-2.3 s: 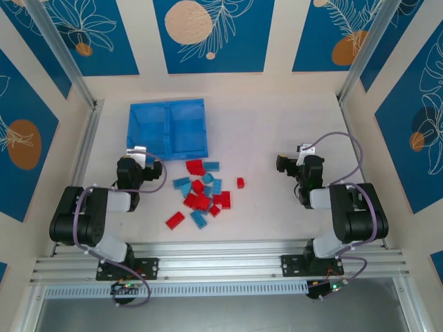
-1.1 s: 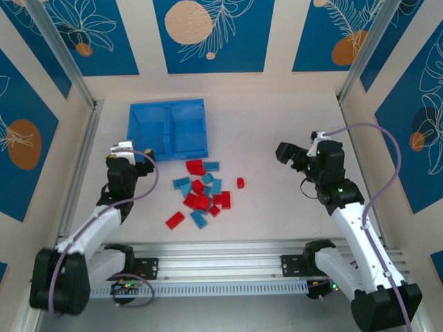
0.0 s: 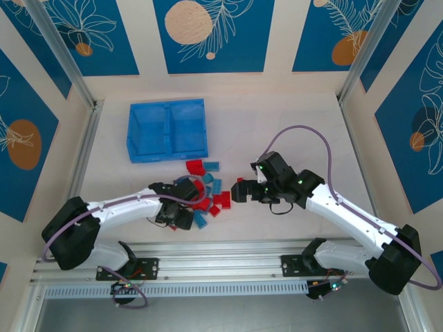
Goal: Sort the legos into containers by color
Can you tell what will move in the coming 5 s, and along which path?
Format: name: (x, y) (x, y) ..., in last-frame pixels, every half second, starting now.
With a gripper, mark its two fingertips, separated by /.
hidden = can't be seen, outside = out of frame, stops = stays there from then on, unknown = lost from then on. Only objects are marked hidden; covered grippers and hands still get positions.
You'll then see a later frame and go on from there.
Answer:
long red lego brick: (175, 221) (175, 221) (175, 222) hidden hidden (150, 137) hidden (150, 137) stops
long blue lego brick: (211, 166) (211, 166) (211, 166) (211, 166) (211, 166) (211, 166) (211, 166) (211, 166) (207, 158) (203, 151) (200, 146)
robot's left gripper: (168, 220)/(185, 224) (172, 219)/(181, 220) (171, 221)/(179, 222) (168, 168)/(174, 168) (145, 128)/(151, 127) (144, 127)/(156, 124) (163, 141)/(179, 149) (159, 170)/(180, 186) (159, 168)/(180, 185) (159, 168)/(180, 185) (133, 161)/(160, 170)
robot's right gripper: (235, 195)/(258, 195) (225, 202)/(246, 200) (222, 200)/(244, 198) (224, 193)/(245, 191) (229, 191)/(251, 188) (231, 190)/(254, 188) (218, 182)/(239, 171) (216, 172)/(225, 158) (212, 171)/(216, 162) (219, 174)/(222, 169) (185, 133)/(192, 130)

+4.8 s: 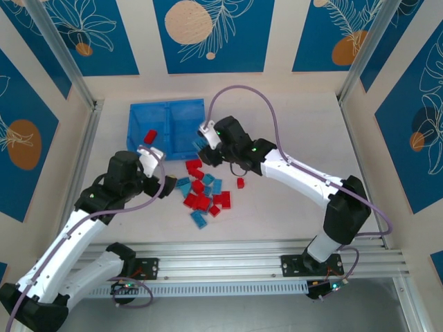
long blue lego brick: (200, 146) hidden hidden (184, 143) stops
chunky red lego brick: (197, 187) (197, 187) (197, 187) (197, 187) (197, 187) (197, 187) hidden hidden hidden hidden (161, 145)
robot's left gripper: (148, 163)/(172, 177) (128, 161)/(156, 169) (128, 161)/(156, 169) (127, 162)/(156, 169) (144, 167)/(170, 170) (177, 188)/(199, 184) (189, 186)/(204, 184) (189, 187)/(197, 187) (179, 160)/(186, 160) (141, 124)/(148, 123) (143, 131)/(156, 128)
robot's right gripper: (203, 152)/(208, 147) (174, 130)/(180, 129) (179, 137)/(189, 137) (172, 124)/(184, 124) (208, 179)/(222, 173) (236, 193)/(253, 192) (240, 189)/(259, 189) (240, 191)/(258, 191) stops

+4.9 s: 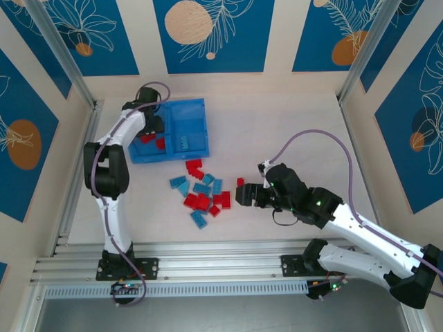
long blue lego brick: (217, 187) (217, 187) (217, 187) (218, 187) (215, 175) hidden hidden (199, 137) stops
robot's left gripper: (144, 132)/(157, 130) (142, 129)/(157, 128) (159, 173)/(173, 181) (159, 171)/(179, 182) (160, 169)/(179, 183) (143, 166)/(167, 176) (142, 166)/(166, 175) (144, 167)/(168, 175) (204, 172)/(226, 177) (232, 179)/(249, 181) (236, 185)/(242, 186)
robot's right gripper: (238, 192)/(255, 192) (218, 183)/(235, 182) (214, 183)/(227, 182) (213, 184)/(222, 183) (210, 169)/(217, 167) (183, 129)/(190, 127) (181, 131)/(191, 127) (194, 128)/(209, 123) (248, 186)/(268, 187) (264, 196)/(287, 204) (258, 196)/(279, 203)

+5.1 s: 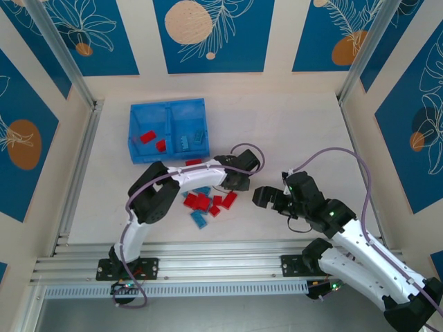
robot's left gripper: (236, 184)/(241, 184) (188, 128)/(194, 128) (149, 133)/(156, 131) (147, 139)/(156, 135) (153, 128)/(168, 128) (177, 169)/(189, 182) (175, 168)/(190, 187) (125, 152)/(155, 159) (72, 164)/(104, 151) (73, 164)/(105, 150) (92, 157)/(124, 152)
robot's right gripper: (256, 196)/(277, 202) (246, 193)/(266, 197) (244, 196)/(264, 199) (241, 196)/(262, 199) (220, 184)/(243, 187) (222, 192)/(241, 198) (230, 196)/(236, 199) (187, 178)/(193, 176) (140, 138)/(145, 135) (135, 140)/(144, 133) (138, 135)/(153, 124)

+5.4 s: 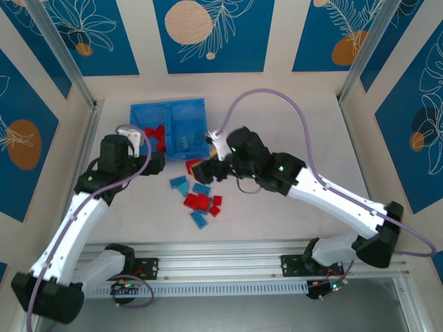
wedge-shaped blue lego brick: (183, 188) (183, 188) (182, 190) (180, 191) (179, 191) hidden (184, 136) stops
robot's left gripper: (133, 155)/(159, 156) (168, 194)/(190, 186) (170, 194)/(190, 182) (173, 195)/(184, 188) (173, 177)/(183, 172) (180, 119)/(190, 116) (179, 123)/(195, 119) (158, 150)/(176, 145) (164, 179)/(188, 179) (166, 178)/(183, 178) (165, 179)/(182, 180)
robot's right gripper: (194, 167)/(211, 154) (219, 189)/(241, 183) (220, 189)/(242, 184) (220, 190)/(241, 185) (218, 190)/(239, 185) (221, 188)/(243, 183) (223, 187)/(245, 183) (218, 185)/(240, 182) (211, 192)/(233, 187) stops

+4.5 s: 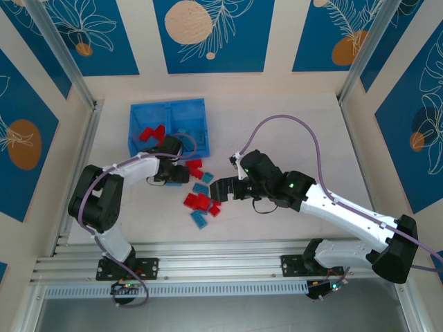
long blue lego brick: (173, 181) (174, 181) hidden hidden hidden (180, 130) stops
square red lego brick: (203, 203) (203, 203) (203, 203) (203, 203) (203, 203) (203, 203) (203, 203) hidden hidden hidden (144, 142)
robot's left gripper: (166, 178)/(183, 178) (165, 179)/(182, 179) (165, 179)/(180, 179) (176, 124)/(191, 124) (179, 118)/(197, 116) (186, 137)/(204, 136) (198, 193)/(214, 200) (198, 201)/(209, 205) (196, 190)/(203, 193) (155, 137)/(163, 137) (143, 135)/(156, 132)
robot's right gripper: (213, 190)/(235, 185) (213, 190)/(235, 185) (212, 190)/(235, 186) (213, 189)/(236, 185) (222, 188)/(244, 184) (219, 188)/(242, 185) (245, 184)/(267, 189) (243, 185)/(265, 191) (236, 191)/(256, 193) (227, 195)/(247, 194) (226, 194)/(247, 193)

